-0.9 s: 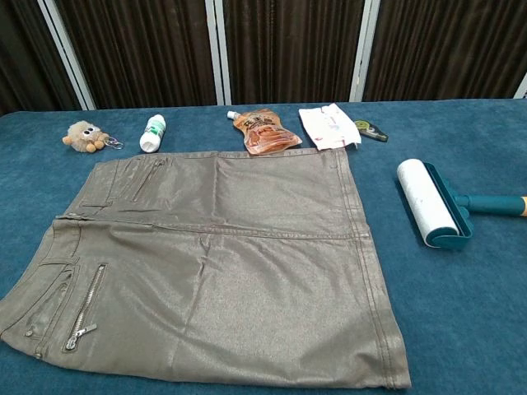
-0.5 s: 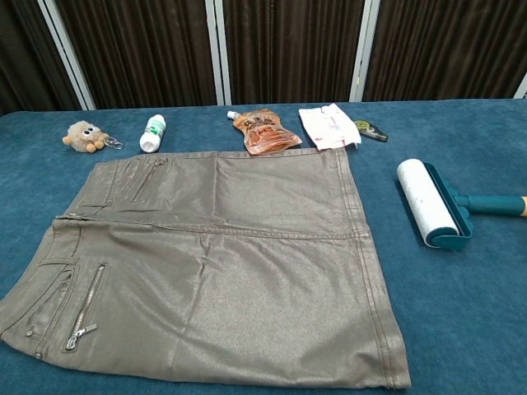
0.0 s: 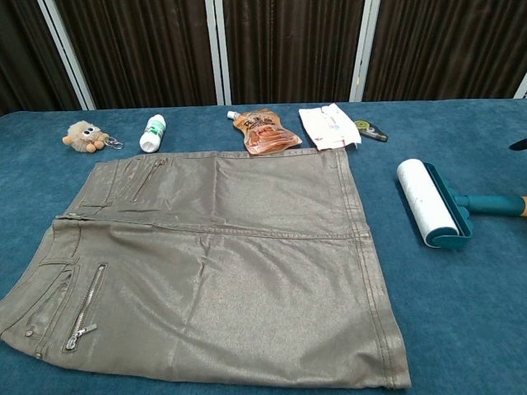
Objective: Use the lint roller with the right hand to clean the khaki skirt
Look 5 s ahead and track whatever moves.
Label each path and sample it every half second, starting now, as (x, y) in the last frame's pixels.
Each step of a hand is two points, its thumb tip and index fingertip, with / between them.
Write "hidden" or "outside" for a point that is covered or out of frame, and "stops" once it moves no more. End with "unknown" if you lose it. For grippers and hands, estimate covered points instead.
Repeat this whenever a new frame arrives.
teal lint roller: (450, 204) (450, 204) (450, 204) (442, 197) (368, 163) (257, 224) (264, 256) (333, 222) (317, 234) (273, 260) (289, 251)
right robot hand: (525, 197)/(509, 148) (511, 214)/(472, 164) (499, 216)/(467, 184) (492, 197)/(474, 181) (417, 159)/(399, 141) (318, 184)/(293, 171) (321, 212)/(296, 201) (383, 184)/(360, 175) (367, 193)/(344, 185) (324, 212)/(303, 203) (340, 204)/(318, 195)

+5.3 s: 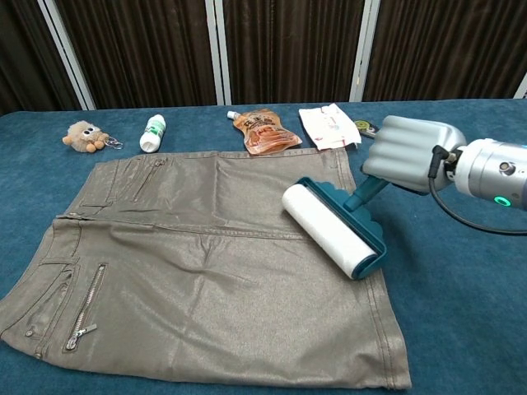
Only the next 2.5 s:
teal lint roller: (340, 222) (301, 250) (272, 271) (347, 237) (420, 210) (437, 209)
right robot hand: (389, 180)/(366, 172) (353, 206)/(331, 197) (326, 224)/(304, 214) (398, 198)/(375, 189) (478, 186)/(449, 173) outside

